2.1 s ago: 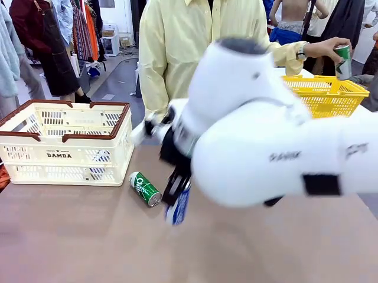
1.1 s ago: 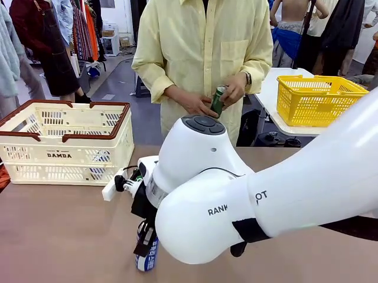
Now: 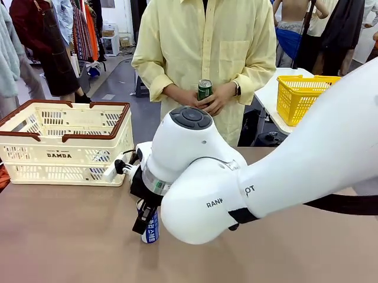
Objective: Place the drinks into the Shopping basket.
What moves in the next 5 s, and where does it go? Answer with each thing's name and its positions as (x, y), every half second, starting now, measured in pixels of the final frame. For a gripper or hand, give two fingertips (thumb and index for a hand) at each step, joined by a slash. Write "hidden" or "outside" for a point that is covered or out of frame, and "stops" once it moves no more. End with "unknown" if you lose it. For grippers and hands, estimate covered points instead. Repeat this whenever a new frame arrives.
green soda can: (205, 96) (204, 96) (204, 94) (204, 91) (204, 91) (205, 92) (206, 95) (213, 120) (241, 186) (247, 210) (246, 210)
hand on the left: (202, 96)/(207, 108) (200, 96)/(204, 111) (200, 94)/(204, 110) (199, 93)/(204, 108) (199, 92)/(204, 107) (199, 93)/(204, 109) (200, 96)/(204, 111) (204, 114)/(206, 130) (200, 120)/(198, 130) (198, 122)/(195, 132) (196, 123)/(195, 133)
hand on the right: (211, 90)/(197, 104) (211, 91)/(199, 103) (211, 91)/(197, 103) (210, 88)/(196, 100) (210, 88)/(196, 99) (211, 89)/(196, 101) (212, 92)/(197, 104) (219, 111)/(207, 127) (233, 184)/(240, 197) (232, 211)/(248, 224) (230, 206)/(248, 217)
robot's left gripper: outside outside outside outside outside outside (33, 120)/(27, 151) (129, 171)/(94, 178) (155, 187)/(119, 188) (160, 192)/(124, 194) (166, 210)/(131, 213)
robot's right gripper: (152, 205)/(139, 228) (164, 185)/(145, 208) (259, 125)/(245, 117) outside outside outside stops

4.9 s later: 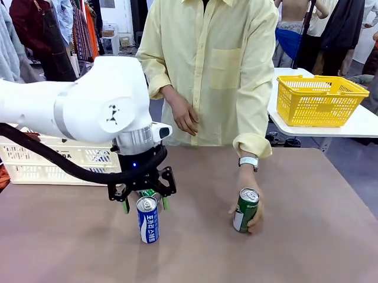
blue Pocari Sweat can: (148, 220) (148, 220) (148, 220) (148, 218) (147, 216) (77, 167) (64, 167) (48, 122) (44, 93) (60, 124) (68, 146)
hand on the left: (198, 122)/(197, 132) (188, 126)/(186, 137) outside outside outside (142, 146)/(139, 156) (145, 145)/(142, 156) (162, 145)/(159, 156) (186, 144)/(182, 155) (185, 144)/(181, 154) (180, 144)/(176, 154)
hand on the right: (230, 212)/(248, 225) (230, 183)/(249, 186) (222, 146)/(228, 156) (218, 147)/(224, 157) (214, 147)/(219, 158) (215, 149)/(219, 159) (220, 147)/(224, 158) (229, 148)/(233, 158) (248, 148)/(251, 159) (246, 148)/(248, 158) (240, 147)/(243, 158)
robot's left gripper: (165, 207)/(130, 211) (160, 217)/(127, 218) (164, 212)/(131, 213) (158, 217)/(137, 218) (157, 212)/(138, 212) (86, 164)/(62, 164) (74, 164)/(50, 164) (54, 118)/(33, 119) (53, 88)/(37, 87) (65, 123)/(50, 122) (72, 146)/(58, 146)

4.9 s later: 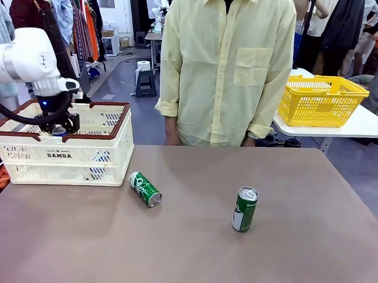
blue Pocari Sweat can: (67, 144) (71, 153) (73, 165) stops
robot's left gripper: (71, 143)/(57, 142) (74, 147)/(59, 146) (77, 126)/(53, 127) (56, 88)/(31, 100) outside outside outside outside (6, 124)/(6, 150) (116, 149)/(80, 151) (137, 172)/(103, 167)

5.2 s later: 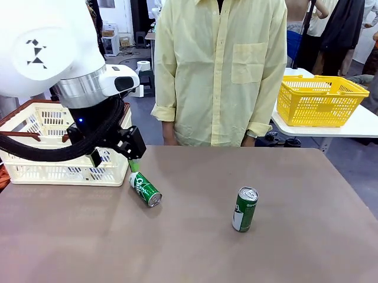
green soda can: (145, 189) (145, 189) (145, 189) (145, 189) (145, 189) (145, 189) (145, 189) (146, 189) (147, 189) (142, 168) (129, 146)
robot's left gripper: (135, 170)/(100, 164) (163, 177)/(131, 174) (161, 177)/(132, 176) (160, 177)/(132, 179) (161, 180)/(134, 188) (161, 186)/(135, 196) (159, 187)/(133, 195) (159, 188)/(136, 194) (155, 189)/(139, 194) (160, 182)/(144, 185) (144, 148)/(127, 144)

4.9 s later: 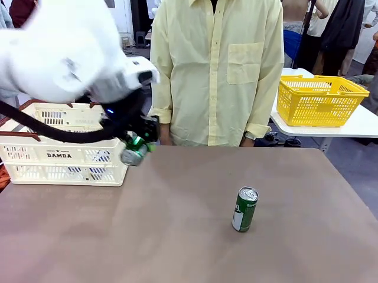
green soda can: (137, 147) (99, 139) (94, 127) (84, 108) (87, 121) (92, 136) (94, 142) (97, 153) (99, 158) stops
hand on the left: (173, 146)/(169, 156) (170, 146)/(167, 156) (165, 146)/(162, 156) (163, 146)/(160, 156) (163, 146)/(160, 156) (163, 146)/(160, 156) (163, 146)/(160, 156) (164, 146)/(161, 156) (164, 146)/(161, 156) (165, 146)/(162, 156) (168, 146)/(165, 156)
hand on the right: (239, 147)/(242, 158) (237, 148)/(240, 159) (232, 148)/(234, 159) (229, 148)/(232, 158) (229, 147)/(232, 158) (229, 147)/(232, 158) (230, 147)/(233, 158) (230, 147)/(233, 158) (231, 148)/(234, 158) (232, 148)/(235, 159) (237, 149)/(240, 159)
robot's left gripper: (154, 151)/(135, 149) (111, 147)/(97, 142) (111, 142)/(95, 137) (88, 103)/(73, 103) (97, 121)/(82, 121) (102, 139)/(87, 138) (103, 143)/(87, 141) (106, 138)/(82, 135) (108, 125)/(84, 123) (77, 101)/(58, 105) (15, 147)/(26, 159)

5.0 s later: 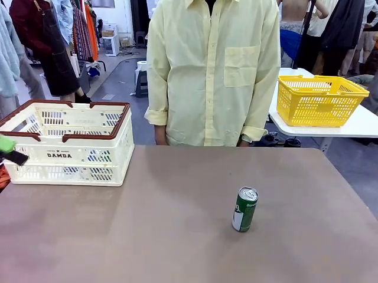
hand on the left: (168, 146)/(165, 156) (174, 146)/(170, 156) (178, 146)/(174, 156) (181, 146)/(177, 156) (184, 147)/(181, 157) (187, 147)/(183, 157) outside outside (186, 146)/(182, 156) (184, 146)/(180, 156) (180, 146)/(177, 156)
hand on the right: (237, 149)/(240, 159) (240, 149)/(243, 159) (245, 149)/(247, 159) (249, 149)/(251, 159) (253, 149)/(255, 159) (256, 149)/(258, 159) (253, 149)/(256, 159) (253, 149)/(255, 159) outside outside outside
robot's left gripper: (15, 147)/(26, 159) (7, 152)/(23, 163) (8, 153)/(22, 163) (7, 153)/(22, 163) (34, 151)/(41, 163) (171, 196)/(140, 192) (238, 207)/(200, 205) (240, 214)/(201, 211) (270, 205)/(232, 208) (272, 197)/(240, 201) (262, 196)/(232, 198)

